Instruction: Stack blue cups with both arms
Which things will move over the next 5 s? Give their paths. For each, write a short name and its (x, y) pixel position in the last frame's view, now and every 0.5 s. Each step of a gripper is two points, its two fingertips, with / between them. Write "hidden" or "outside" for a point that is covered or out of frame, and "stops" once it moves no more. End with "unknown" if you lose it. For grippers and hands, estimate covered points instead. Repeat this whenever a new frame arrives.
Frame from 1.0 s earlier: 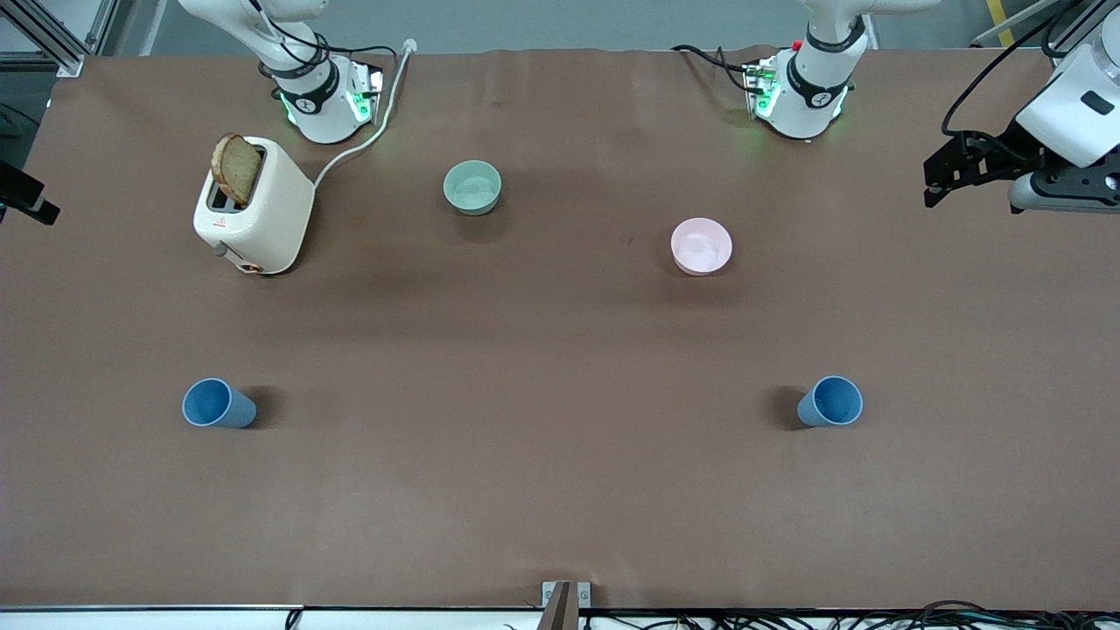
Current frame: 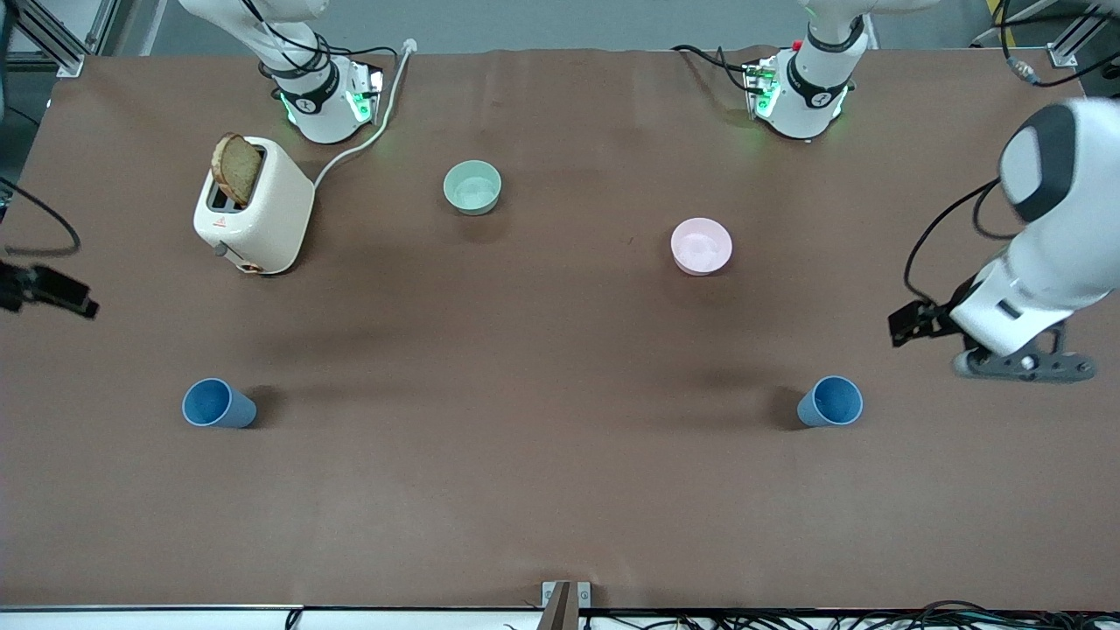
blue cup: (219, 404) (219, 404) (219, 404) (218, 405) (214, 408) (212, 410) (212, 411) (295, 392) (442, 344) (523, 311) (543, 310)
blue cup: (829, 403) (829, 403) (829, 403) (813, 397) (722, 364) (651, 345) (595, 335) (571, 331) stops
robot's left gripper: (896, 343)/(962, 346) (853, 385)/(907, 388) (847, 398)/(885, 400) (847, 405)/(852, 405) (772, 380)/(775, 380) (631, 330)/(633, 329) (589, 326)/(592, 326) (576, 334)/(597, 329) (634, 344)/(689, 328) (770, 320)/(840, 309) (852, 272)/(933, 269)
robot's right gripper: (26, 309)/(95, 315) (116, 394)/(172, 394) (149, 410)/(201, 406) (173, 412)/(208, 409) (190, 413)/(193, 413) (180, 420)/(184, 420) (154, 422)/(158, 422) (259, 400)/(262, 400) (423, 341)/(426, 342) (518, 300)/(520, 300) (545, 295)/(548, 296)

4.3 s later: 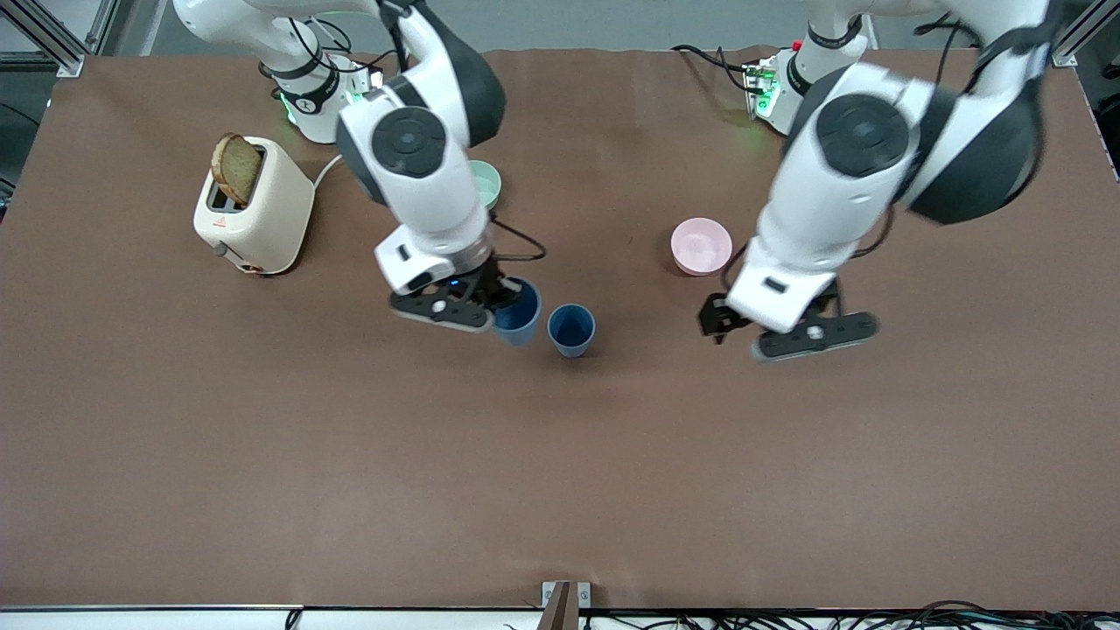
blue cup: (515, 311) (535, 310) (555, 309) (572, 309) (572, 314) (571, 321) stops
robot's left gripper: (721, 337)/(785, 324) (812, 291)/(889, 285) (904, 246)/(984, 248) (917, 206)/(990, 211) (912, 208)/(988, 214) (914, 211)/(991, 217) (917, 210)/(995, 216) (921, 210)/(999, 215) stops
robot's right gripper: (490, 307)/(493, 308) (537, 300)/(540, 300) (548, 300)/(550, 301) (548, 305)/(551, 305) (550, 310)/(552, 310) (549, 312)/(556, 313) (516, 332)/(544, 338) (270, 342)/(328, 356) (84, 302)/(144, 319) outside/(52, 225) outside/(69, 216)

